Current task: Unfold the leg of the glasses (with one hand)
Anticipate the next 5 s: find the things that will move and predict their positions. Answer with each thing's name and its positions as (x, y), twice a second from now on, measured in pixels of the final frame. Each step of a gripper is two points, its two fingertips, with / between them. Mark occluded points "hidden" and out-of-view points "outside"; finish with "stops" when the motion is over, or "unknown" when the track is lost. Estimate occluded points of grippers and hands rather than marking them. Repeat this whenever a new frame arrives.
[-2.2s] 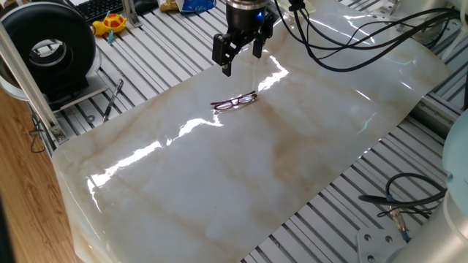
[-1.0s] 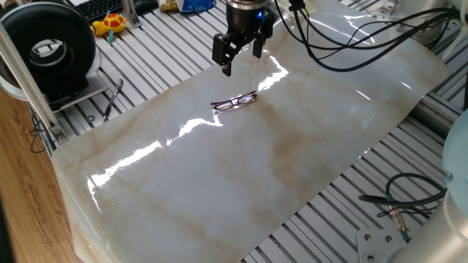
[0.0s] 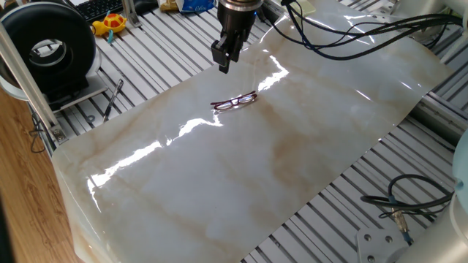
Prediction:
gripper: (222, 70)/(232, 60) (223, 70)/(232, 58) (230, 71)/(237, 57) (233, 73)/(238, 60) (232, 75)/(236, 61) (227, 80)/(230, 66) (228, 82)/(228, 68) (235, 88)/(234, 74) (239, 90)/(237, 75) (240, 91)/(238, 77) (241, 96)/(238, 83)

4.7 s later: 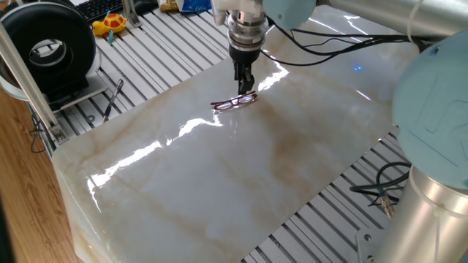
gripper: (241, 93)/(238, 79) (240, 98)/(237, 86) (241, 99)/(238, 88) (241, 100)/(238, 90) (242, 100)/(239, 90) (241, 99)/(238, 91) (240, 99)/(238, 92) (238, 98)/(237, 94) (237, 96)/(237, 96) (239, 92)/(239, 92) (241, 87)/(241, 86)

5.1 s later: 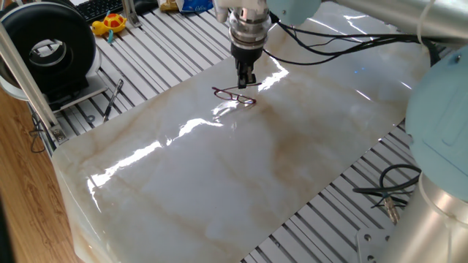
dark red glasses: (235, 94) (237, 91) (239, 89) (242, 87) (245, 84) (249, 81) (254, 78) (262, 75) (267, 74) stops
gripper: (241, 87)/(241, 86) (243, 84)/(243, 83) (248, 78)/(248, 78) (251, 74)/(251, 74) (259, 69)/(259, 69) (260, 67)/(260, 66) (266, 63)/(266, 63) (274, 60)/(273, 59) (279, 60)/(279, 59) stops

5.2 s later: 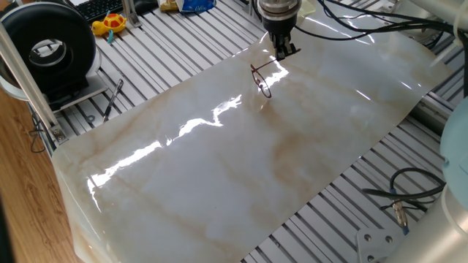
dark red glasses: (267, 73) (265, 72) (265, 72) (266, 71) (266, 69) (266, 68) (264, 70) (245, 86) (238, 91) stops
gripper: (279, 59)/(279, 59) (278, 58)/(278, 58) (277, 57)/(277, 57) (278, 55)/(277, 55) (278, 53)/(278, 53) (277, 53)/(277, 53) (276, 55)/(276, 54) (279, 60)/(273, 53) (279, 63)/(271, 54) (273, 66)/(267, 57) (265, 72)/(262, 64)

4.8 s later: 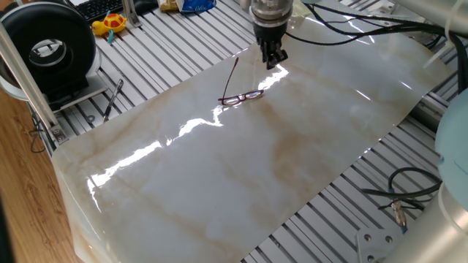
gripper: (270, 68)/(266, 61) (260, 76)/(257, 69) (254, 80)/(252, 72) (247, 86)/(245, 77) (244, 89)/(243, 79) (242, 93)/(241, 83) (240, 93)/(239, 83) (240, 95)/(239, 85) (242, 97)/(241, 87) (243, 100)/(242, 91) (242, 103)/(240, 94)

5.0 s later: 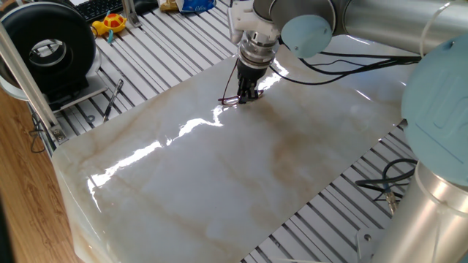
dark red glasses: (238, 91) (238, 91) (241, 89) (245, 87) (243, 82) (246, 78) (243, 78) (236, 79) (229, 81) (225, 84) (225, 85)
gripper: (242, 103)/(240, 94) (239, 98)/(239, 98) (242, 92)/(242, 91) (243, 78)/(242, 77) (238, 71)/(238, 70) (244, 67)/(244, 66) (242, 67)/(242, 66) (234, 69)/(234, 68) (225, 71)/(225, 71) (222, 73)/(222, 73) (222, 75)/(222, 74)

